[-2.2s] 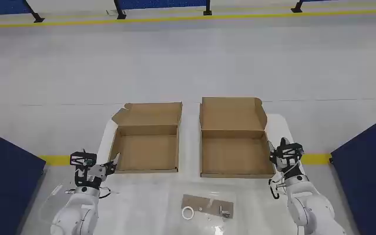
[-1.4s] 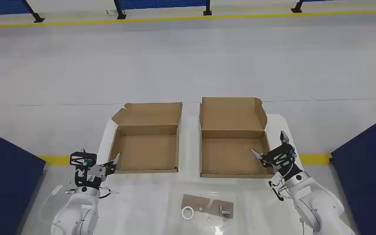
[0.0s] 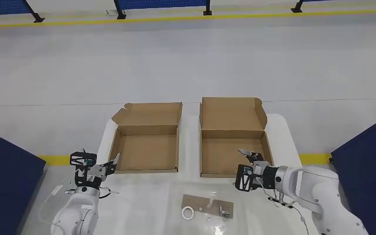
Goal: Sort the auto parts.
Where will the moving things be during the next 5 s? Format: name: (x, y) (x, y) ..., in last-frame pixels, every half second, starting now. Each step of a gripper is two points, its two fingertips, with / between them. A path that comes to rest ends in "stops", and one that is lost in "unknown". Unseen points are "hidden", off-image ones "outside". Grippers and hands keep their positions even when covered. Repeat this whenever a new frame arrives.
robot's right gripper: (233, 186)/(241, 146) (229, 192)/(232, 152) (229, 196)/(230, 156) (228, 203)/(224, 163) (225, 204)/(222, 163) (223, 208)/(223, 167) (221, 211)/(220, 169) (223, 219)/(223, 175) (223, 227)/(224, 184) (224, 229)/(224, 187) (221, 231)/(224, 191)

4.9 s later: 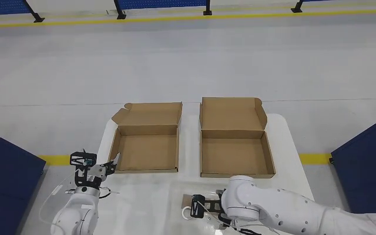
robot's right gripper: (221, 231)/(223, 190) (221, 233)/(224, 193) (221, 234)/(225, 195) (221, 234)/(226, 196) outside/(225, 197) (222, 231)/(226, 201) (225, 224)/(227, 211) (225, 219)/(226, 215) (221, 215)/(222, 211) stops

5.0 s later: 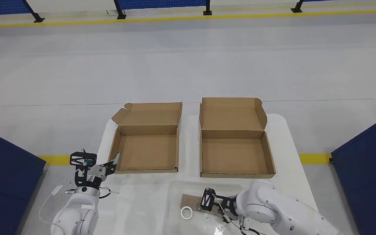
silver metal part: (222, 211) (223, 208) (224, 209) (223, 209) (221, 209) (221, 205) (222, 196) (225, 192) (233, 190) (246, 184) (256, 178)
robot's right gripper: (219, 214)/(220, 210) (220, 209)/(220, 205) (222, 209)/(222, 205) (221, 209)/(221, 205) (222, 210)/(221, 206) (221, 208)/(219, 204) (228, 194)/(224, 191) (230, 190)/(225, 187) (245, 189)/(237, 186) (259, 183)/(248, 181) (268, 177)/(256, 176)

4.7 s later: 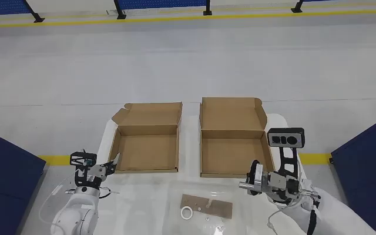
silver metal part: (254, 180) (257, 177) (288, 172) (275, 178) (258, 185) (255, 186) (259, 185) (272, 181) (276, 177) (264, 172) (253, 168)
robot's right gripper: (266, 178)/(254, 176) (270, 174)/(258, 173) (301, 163)/(287, 165) (282, 175)/(269, 176) (291, 176)/(278, 177) (289, 177)/(275, 177) (271, 183)/(258, 182) (295, 180)/(280, 180) (297, 169)/(284, 170) (263, 168)/(256, 168) (257, 171)/(252, 170)

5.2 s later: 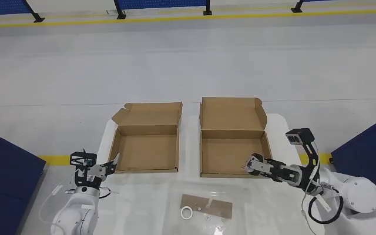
silver metal part: (248, 166) (248, 161) (247, 157) (246, 153) (248, 152) (250, 151) (251, 152) hidden hidden hidden (251, 149)
robot's right gripper: (249, 163)/(247, 162) (248, 149)/(249, 148) (244, 152)/(246, 151) (242, 152)/(246, 151) (244, 153)/(248, 152) (247, 150)/(251, 150) (252, 150)/(256, 149) (251, 152)/(255, 152) (250, 154)/(254, 154) (250, 154)/(254, 153) (246, 153)/(257, 151)

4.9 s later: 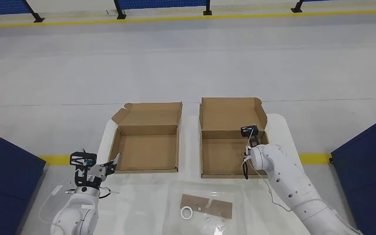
robot's right gripper: (246, 153)/(256, 152) (238, 152)/(266, 148) (232, 150)/(262, 144) (232, 158)/(259, 145) (228, 166)/(251, 146) (229, 177)/(249, 152) (219, 202)/(230, 167) (221, 207)/(230, 170) (216, 218)/(223, 179) (215, 223)/(222, 183) (213, 233)/(219, 191)

